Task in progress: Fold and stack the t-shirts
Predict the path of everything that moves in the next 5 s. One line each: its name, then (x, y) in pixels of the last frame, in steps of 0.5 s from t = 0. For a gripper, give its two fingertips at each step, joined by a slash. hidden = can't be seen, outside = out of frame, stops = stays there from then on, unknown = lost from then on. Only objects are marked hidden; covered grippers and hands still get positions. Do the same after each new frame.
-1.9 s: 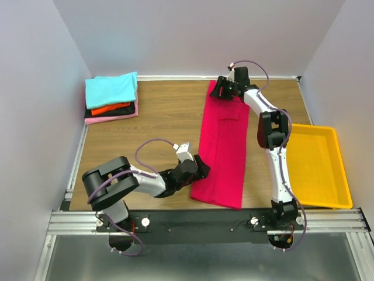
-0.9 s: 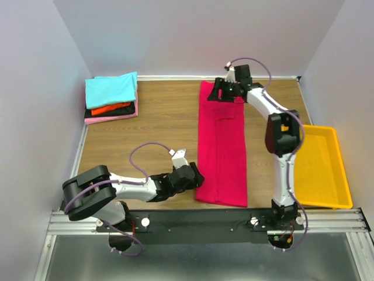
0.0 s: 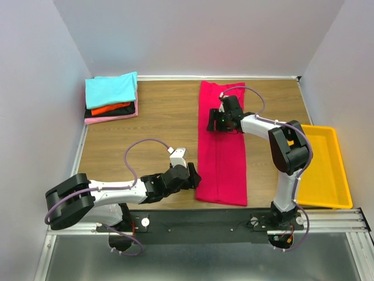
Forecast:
red t-shirt: (222, 145) (219, 136) (219, 136) (219, 136) (219, 136) (219, 136) (219, 136) (219, 136) (218, 136) (218, 133) (218, 125)
robot's left gripper: (190, 177)/(201, 178) (190, 179)/(201, 180) (188, 180)/(199, 181) (189, 183)/(200, 184) (192, 183)/(201, 184) (192, 181)/(200, 182) (194, 185)/(199, 186) (197, 187)/(197, 187) (194, 184)/(194, 184) (199, 181)/(199, 181) (203, 158)/(203, 158)
robot's right gripper: (207, 129)/(220, 129) (202, 122)/(214, 122) (210, 130)/(223, 130) (232, 163)/(243, 166) (234, 177)/(246, 181) (241, 189)/(250, 192) (242, 190)/(246, 192) (241, 190)/(241, 190) (239, 188)/(239, 188) (234, 180)/(234, 180) (232, 157)/(232, 157)

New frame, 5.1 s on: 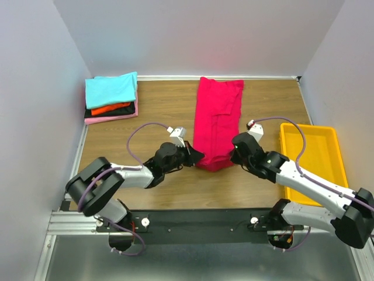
red t-shirt: (218, 124) (219, 120) (219, 117) (219, 114) stops
robot's left gripper: (204, 154)/(204, 154) (204, 136)/(204, 136) (202, 123)/(202, 123) (201, 116)/(201, 116) (192, 110)/(198, 108) (184, 113)/(193, 112) (183, 136)/(192, 136) (182, 139)/(191, 139) (185, 140)/(193, 140) (188, 140)/(195, 140) (193, 141)/(193, 141)
robot's right gripper: (232, 152)/(232, 152) (239, 135)/(239, 135) (238, 126)/(238, 126) (239, 120)/(239, 120) (235, 108)/(246, 113) (235, 115)/(247, 120) (237, 133)/(249, 137) (236, 142)/(245, 146) (236, 145)/(239, 146) stops

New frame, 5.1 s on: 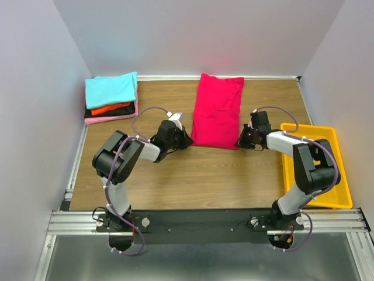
red t-shirt: (217, 112) (216, 113) (215, 114) (216, 116) (216, 120) (216, 126) (217, 131) (217, 129) (218, 127) (219, 123) (219, 119)
robot's left gripper: (193, 141)/(193, 141) (189, 142)/(189, 142) (189, 144)/(193, 144) (194, 144)/(194, 144) (196, 145)/(196, 145) (195, 146)/(195, 146) (196, 155)/(196, 155) (201, 145)/(201, 145) (196, 131)/(196, 131) (193, 114)/(193, 114) (193, 101)/(198, 101)
robot's right gripper: (236, 145)/(236, 145) (237, 146)/(237, 146) (237, 146)/(237, 146) (238, 147)/(238, 147) (240, 145)/(240, 145) (248, 143)/(248, 143) (250, 137)/(250, 137) (249, 124)/(249, 124) (242, 110)/(242, 110) (238, 100)/(238, 100) (238, 97)/(240, 98)

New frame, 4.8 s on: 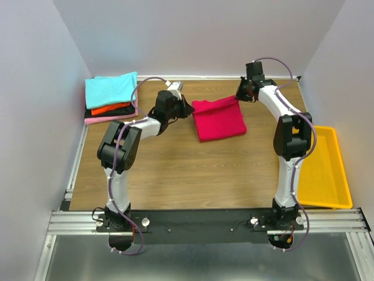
red t-shirt: (219, 119) (219, 118) (220, 116) (220, 115) (219, 117) (217, 119) (216, 119) (216, 119) (216, 120) (217, 122) (201, 118)
robot's left gripper: (193, 108)/(193, 108) (184, 97)/(199, 97) (182, 108)/(196, 109) (188, 110)/(200, 111) (186, 121)/(199, 121) (186, 121)/(198, 121) (192, 114)/(205, 114) (198, 112)/(211, 112) (201, 113)/(210, 114) (210, 118)/(210, 118) (195, 111)/(195, 111)
robot's right gripper: (237, 98)/(237, 98) (235, 95)/(247, 100) (231, 98)/(243, 101) (221, 110)/(232, 113) (220, 117)/(230, 120) (216, 124)/(227, 126) (216, 124)/(227, 126) (216, 124)/(227, 126) (215, 125)/(227, 127) (215, 125)/(226, 127) (217, 123)/(230, 125)

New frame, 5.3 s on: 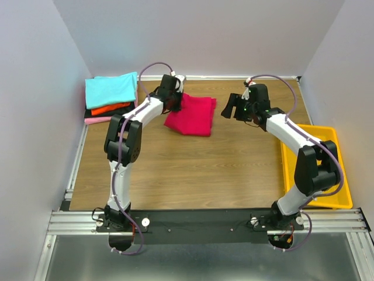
red t-shirt: (191, 115) (169, 103) (149, 91) (135, 87) (123, 81) (113, 78) (111, 86) (113, 92) stops
robot's left gripper: (179, 107)/(179, 107) (162, 93)/(162, 93) (142, 77)/(142, 77) (127, 74)/(127, 74) (114, 72)/(114, 72) (94, 67)/(94, 67) (82, 72)/(98, 67) (80, 72)/(99, 64) (105, 105)/(125, 96) (111, 115)/(132, 109) (112, 113)/(133, 108)
robot's right gripper: (222, 114)/(236, 116) (225, 114)/(239, 116) (225, 117)/(240, 120) (225, 117)/(240, 119) (225, 116)/(239, 118) (225, 117)/(239, 118) (225, 117)/(239, 118) (226, 116)/(240, 118) (235, 112)/(250, 114) (240, 112)/(256, 115) (242, 111)/(258, 114)

